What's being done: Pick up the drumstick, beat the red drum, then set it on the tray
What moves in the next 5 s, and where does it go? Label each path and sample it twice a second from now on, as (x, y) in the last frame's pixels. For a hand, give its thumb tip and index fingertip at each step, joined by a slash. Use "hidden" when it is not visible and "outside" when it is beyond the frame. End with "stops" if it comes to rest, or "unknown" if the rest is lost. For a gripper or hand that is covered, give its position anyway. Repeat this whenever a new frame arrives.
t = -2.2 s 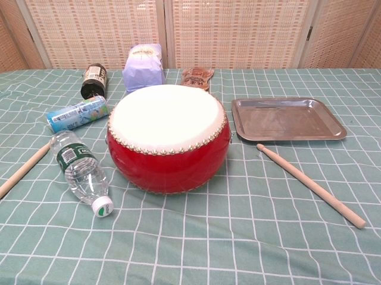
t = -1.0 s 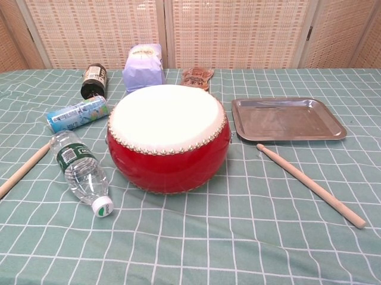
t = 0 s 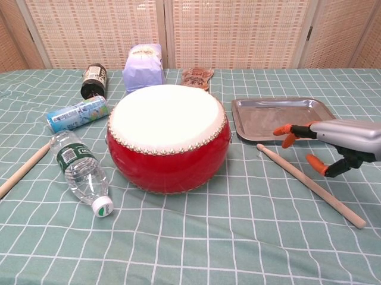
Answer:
wooden drumstick: (311, 185) (311, 183) (305, 183) (303, 185) (305, 185) (305, 185) (305, 185) (297, 166) (293, 127) (300, 98) (298, 107)
robot hand with orange fingertips: (308, 157)/(274, 133) (299, 164)/(266, 141) (291, 175)/(254, 152) (287, 183)/(256, 155) (286, 185)/(266, 154) (278, 184)/(269, 169) (276, 186)/(266, 173) (274, 174)/(266, 169) (288, 120)/(281, 108) (306, 85)/(298, 76) (306, 88)/(296, 80)

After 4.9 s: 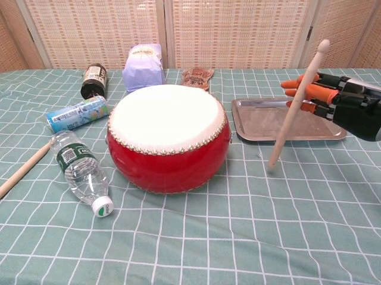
wooden drumstick: (298, 105) (300, 116) (314, 123) (305, 121) (298, 121) (305, 126) (309, 135) (285, 123) (278, 107) (275, 66) (244, 68)
robot hand with orange fingertips: (306, 88)/(297, 81) (308, 88)/(294, 77) (301, 100)/(285, 87) (277, 125)/(264, 114) (262, 153)/(263, 141) (259, 166)/(278, 158) (253, 165)/(284, 159) (255, 144)/(284, 149) (266, 123)/(295, 125) (272, 81)/(297, 77) (249, 78)/(266, 73)

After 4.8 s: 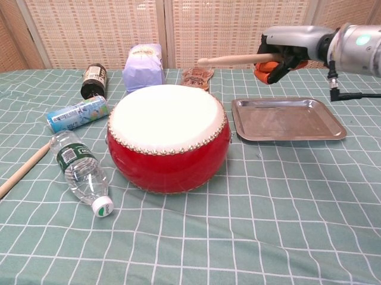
wooden drumstick: (253, 59) (230, 82) (226, 80) (219, 68) (219, 68) (217, 59) (223, 77) (218, 64) (219, 67) (220, 63) (224, 77)
robot hand with orange fingertips: (255, 72)/(275, 66) (239, 87)/(253, 83) (235, 85)/(249, 81) (227, 75)/(243, 71) (227, 75)/(243, 71) (225, 68)/(241, 64) (231, 82)/(246, 79) (225, 73)/(241, 70) (226, 75)/(243, 72) (226, 74)/(243, 71) (231, 81)/(247, 79)

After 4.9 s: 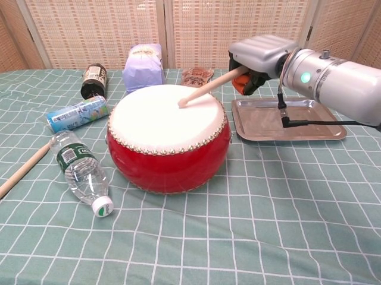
wooden drumstick: (225, 79) (220, 71) (220, 68) (222, 75) (220, 61) (222, 72) (223, 66) (221, 66) (222, 72) (264, 68) (280, 86)
robot hand with orange fingertips: (233, 82)/(248, 80) (226, 78)/(243, 76) (227, 75)/(243, 72) (229, 81)/(244, 78) (224, 71)/(242, 68) (228, 80)/(245, 77) (228, 75)/(245, 73) (227, 73)/(243, 71) (229, 77)/(245, 76) (266, 79)/(282, 76) (282, 99)/(294, 96)

